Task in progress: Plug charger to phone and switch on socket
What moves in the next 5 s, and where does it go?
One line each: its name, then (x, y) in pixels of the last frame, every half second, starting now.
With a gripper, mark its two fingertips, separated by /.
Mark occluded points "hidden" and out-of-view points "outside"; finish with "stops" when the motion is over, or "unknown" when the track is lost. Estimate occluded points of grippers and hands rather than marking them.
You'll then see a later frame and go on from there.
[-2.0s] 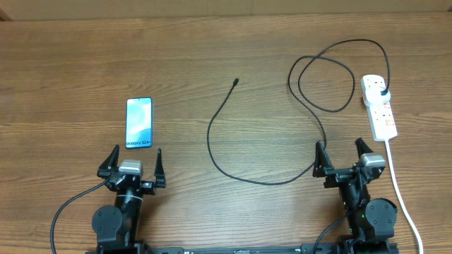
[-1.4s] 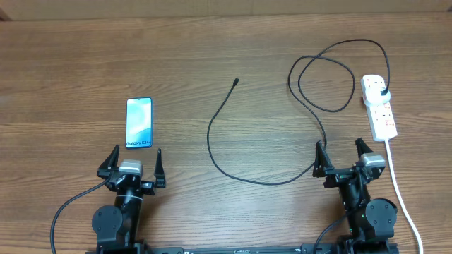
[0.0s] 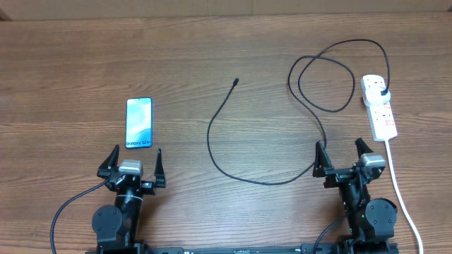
robot's left gripper: (119, 147)/(158, 150) (119, 147)/(158, 150) (119, 147)/(158, 150) (121, 147)/(160, 151) (126, 144)/(164, 150) (117, 113)/(158, 120) (123, 97)/(160, 99) (124, 105)/(158, 104) (125, 118)/(157, 118) (128, 122)/(159, 122) (126, 121)/(157, 122)

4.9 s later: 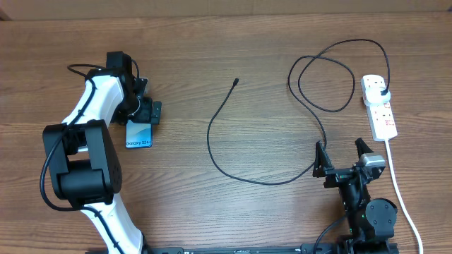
blue-screen smartphone: (139, 123) (142, 124) (151, 128) (164, 130) (173, 129) (172, 130) (171, 130) (171, 131) (177, 117) (201, 105) (217, 100)
robot's left gripper: (126, 121)/(157, 122) (127, 123)/(155, 124) (132, 129)/(157, 128) (158, 129)/(183, 125) (159, 131)/(185, 126) (155, 133)/(185, 128) (157, 130)/(183, 125) (158, 129)/(182, 125) (161, 115)/(185, 110) (194, 102)/(214, 89) (215, 105)/(229, 82)

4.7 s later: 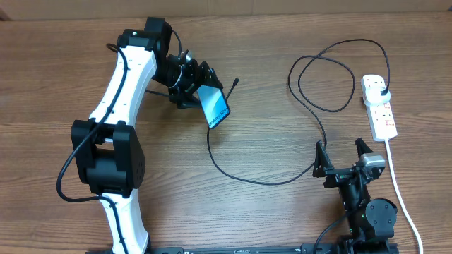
blue-screen smartphone: (211, 103) (220, 99) (228, 95) (229, 95) (229, 95) (224, 97) (202, 102) (181, 85) (169, 81) (156, 78) (151, 78)
robot's left gripper: (203, 103)/(221, 86) (218, 106)/(231, 81) (224, 102)/(233, 75) (225, 101)/(234, 74) (225, 101)/(234, 74) (221, 100)/(232, 76) (193, 108)/(213, 92) (167, 83)/(190, 68) (154, 66)/(179, 48) (129, 66)/(152, 45) (133, 80)/(155, 60)
robot's right gripper: (320, 143)/(357, 139) (320, 143)/(357, 139) (320, 143)/(357, 139) (320, 143)/(357, 139) (320, 143)/(357, 139) (314, 145)/(350, 139) (311, 146)/(347, 138) (305, 126)/(339, 122) (278, 82)/(300, 81) (246, 75)/(260, 87) (232, 90)/(244, 101)

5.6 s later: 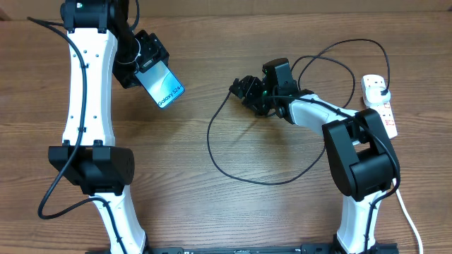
blue-screen smartphone: (158, 82) (164, 84) (169, 86) (175, 87) (189, 85) (203, 83) (208, 84) (213, 85) (222, 79) (249, 54) (245, 42)
robot's left gripper: (141, 82)/(165, 64) (144, 83)/(168, 65) (156, 86)/(179, 68) (162, 90)/(185, 71) (180, 91)/(200, 68) (197, 92)/(213, 65) (202, 94)/(218, 67) (203, 95)/(219, 65) (202, 93)/(224, 61) (216, 69)/(236, 49) (227, 46)/(242, 22)
robot's right gripper: (232, 89)/(244, 99) (227, 91)/(239, 101) (250, 71)/(262, 80) (249, 83)/(264, 89) (228, 85)/(244, 91) (215, 84)/(228, 90) (217, 84)/(225, 88) (220, 85)/(222, 86) (226, 81)/(226, 81) (263, 54)/(263, 54) (256, 36)/(256, 36)

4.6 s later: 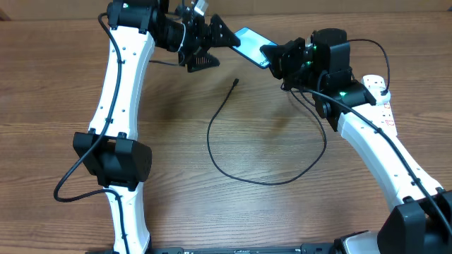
blue-screen smartphone: (255, 48) (242, 40) (237, 37) (235, 37) (235, 36) (234, 36) (227, 41) (203, 63) (183, 74) (177, 98) (177, 97)
robot's left gripper: (219, 61)/(238, 41) (228, 45)/(242, 19) (233, 43)/(238, 28) (232, 36)/(235, 26) (233, 34)/(235, 28) (232, 33)/(233, 30) (229, 31)/(229, 30) (188, 52)/(189, 52) (187, 64)/(188, 64) (187, 102)/(188, 102) (177, 82)/(177, 82)
robot's right gripper: (263, 51)/(263, 51) (254, 37)/(254, 37) (252, 41)/(252, 41) (244, 43)/(244, 43) (245, 43)/(245, 43) (244, 39)/(243, 46) (243, 34)/(241, 52) (262, 73)/(279, 95) (258, 102)/(282, 113) (259, 108)/(284, 118) (255, 97)/(277, 107)

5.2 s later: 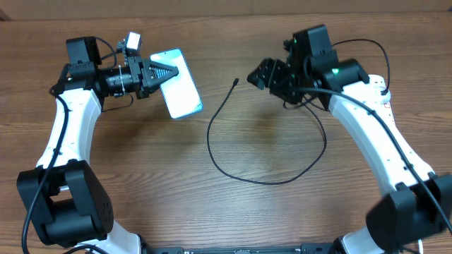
blue-screen smartphone: (177, 83) (177, 81) (177, 81) (177, 82) (177, 83) (177, 85) (177, 88) (184, 89) (189, 84) (192, 77) (194, 72)
black charger cable: (307, 110) (307, 110) (307, 110) (307, 110) (307, 110) (309, 111) (313, 110) (316, 111) (314, 117) (309, 120) (306, 122)
robot's left gripper: (177, 71)/(177, 71) (177, 69)/(177, 69) (176, 70)/(176, 69) (176, 71)/(176, 71) (176, 71)/(176, 71) (177, 75)/(177, 75) (176, 77)/(176, 77) (184, 78)/(184, 78) (197, 74)/(197, 74) (196, 59)/(196, 59) (196, 59)/(196, 59)
robot's right gripper: (251, 79)/(271, 89) (234, 67)/(246, 77) (231, 79)/(239, 85) (229, 83)/(236, 88) (230, 86)/(234, 89) (238, 92)/(238, 92) (243, 85)/(243, 85) (255, 91)/(255, 91) (235, 136)/(236, 136) (210, 137)/(210, 137) (210, 128)/(210, 128)

